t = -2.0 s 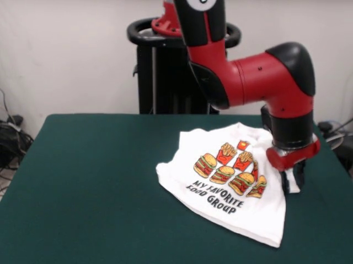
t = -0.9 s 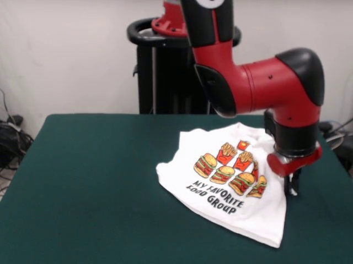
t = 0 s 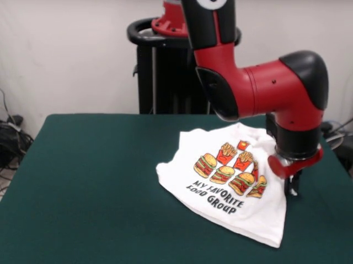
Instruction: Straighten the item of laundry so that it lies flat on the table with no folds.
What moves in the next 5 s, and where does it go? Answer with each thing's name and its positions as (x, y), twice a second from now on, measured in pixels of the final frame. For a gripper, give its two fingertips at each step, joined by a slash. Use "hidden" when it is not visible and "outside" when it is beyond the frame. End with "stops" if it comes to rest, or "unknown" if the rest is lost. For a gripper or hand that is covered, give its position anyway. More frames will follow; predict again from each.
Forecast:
white printed T-shirt: (236, 177) (236, 177) (237, 177) (237, 177) (240, 177) (243, 177) (244, 177) stops
gripper: (296, 191)/(296, 191) (296, 188)/(296, 188) (299, 172)/(299, 172) (302, 165)/(302, 165) (319, 172)/(319, 172) (335, 168)/(335, 168) (340, 163)/(340, 163) (339, 160)/(339, 160) (342, 161)/(342, 161) (346, 160)/(346, 160) (348, 160)/(348, 160)

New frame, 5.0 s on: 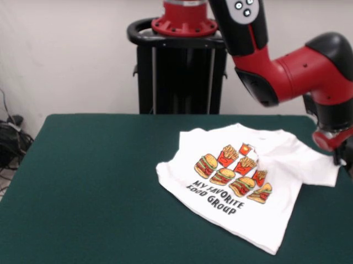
gripper: (348, 160)/(348, 160) (348, 160)/(348, 160) (350, 160)/(350, 160) (352, 159)/(352, 159) outside outside outside/(350, 162) outside/(352, 161) outside/(343, 149) (338, 138)/(325, 146) (308, 141)/(294, 148)

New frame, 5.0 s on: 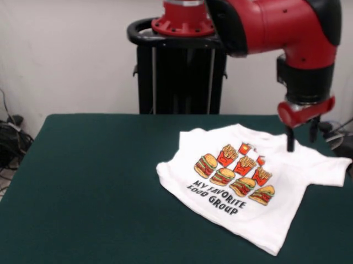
gripper: (315, 140)/(300, 147) (260, 140)/(244, 145) (229, 126)/(213, 130) (207, 126)/(191, 131) (196, 135)/(181, 140) (173, 136)/(157, 140) (152, 130)/(136, 133) (166, 123)/(151, 126) (186, 120)/(171, 124) (193, 118)/(180, 123) (196, 120)/(183, 124)

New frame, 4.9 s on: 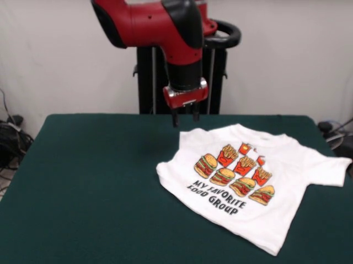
gripper: (196, 120)/(183, 124) (200, 121)/(187, 126) (197, 120)/(184, 124) (196, 120)/(184, 125) (196, 124)/(183, 128) (191, 134)/(179, 138) (191, 137)/(178, 140) (190, 137)/(178, 140) (187, 137)/(178, 140) (180, 140)/(180, 140) (180, 140)/(180, 140)

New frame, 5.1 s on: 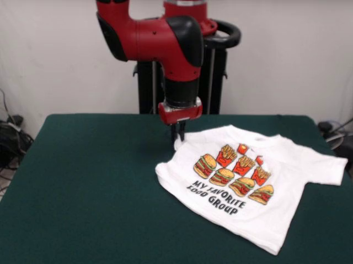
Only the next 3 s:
white printed T-shirt: (247, 178) (247, 178) (246, 178) (240, 173) (233, 168) stops
gripper: (180, 139)/(180, 139) (180, 139)/(180, 139) (179, 136)/(179, 136) (178, 115)/(178, 115) (176, 110)/(176, 110) stops

